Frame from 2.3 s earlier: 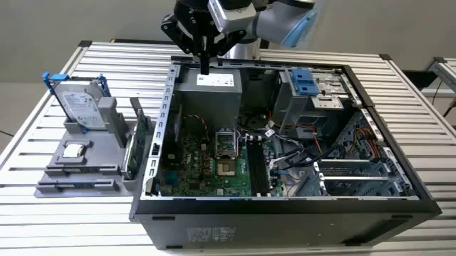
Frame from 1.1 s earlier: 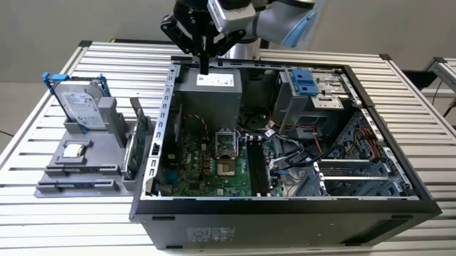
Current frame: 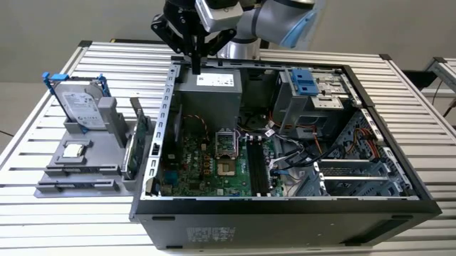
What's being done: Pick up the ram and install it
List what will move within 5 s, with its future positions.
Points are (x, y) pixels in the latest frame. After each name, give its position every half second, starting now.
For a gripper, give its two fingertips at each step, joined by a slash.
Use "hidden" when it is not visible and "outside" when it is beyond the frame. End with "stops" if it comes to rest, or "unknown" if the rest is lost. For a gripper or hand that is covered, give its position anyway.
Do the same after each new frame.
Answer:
gripper: (198, 71)/(198, 71) (193, 71)/(193, 71) (189, 70)/(189, 70) (185, 70)/(185, 70) (180, 70)/(180, 70) (175, 70)/(175, 70) (170, 70)/(170, 70) (167, 70)/(167, 70) (163, 70)/(163, 70) (159, 70)/(159, 70) (156, 69)/(156, 69)

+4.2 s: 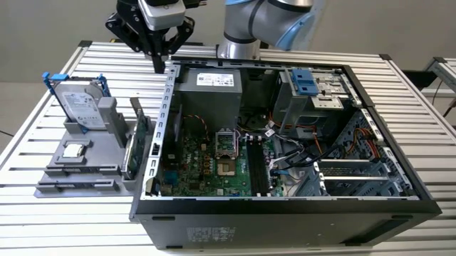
gripper: (162, 70)/(162, 70) (158, 70)/(158, 70) (154, 69)/(154, 69) (148, 69)/(148, 69) (143, 69)/(143, 69) (138, 69)/(138, 69) (134, 69)/(134, 69) (130, 69)/(130, 69) (127, 69)/(127, 69) (124, 69)/(124, 69) (120, 68)/(120, 68)

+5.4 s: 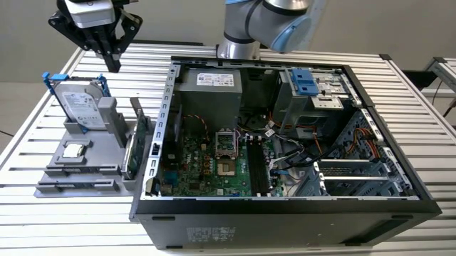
gripper: (116, 68)/(116, 68) (109, 68)/(109, 68) (102, 68)/(102, 68) (95, 68)/(95, 68) (85, 68)/(85, 68) (78, 67)/(78, 67) (73, 67)/(73, 67) (68, 67)/(68, 67) stops

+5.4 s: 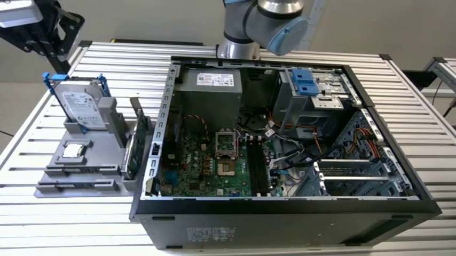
gripper: (65, 69)/(65, 69) (64, 71)/(64, 71) (62, 73)/(62, 73) (61, 75)/(61, 75) (59, 78)/(59, 78) (58, 80)/(58, 80) (56, 83)/(56, 83) (54, 86)/(54, 86) (51, 89)/(51, 89) (50, 91)/(50, 91) (48, 93)/(48, 93)

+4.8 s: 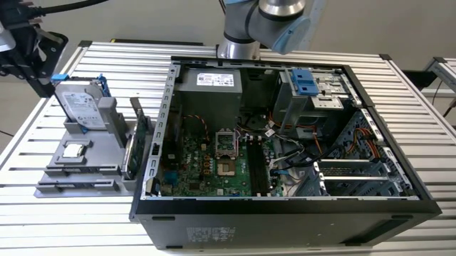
gripper: (49, 92)/(49, 92) (47, 95)/(47, 95) (44, 98)/(44, 98) (42, 101)/(42, 101) (40, 105)/(40, 105) (37, 108)/(37, 108) (35, 111)/(35, 111) stops

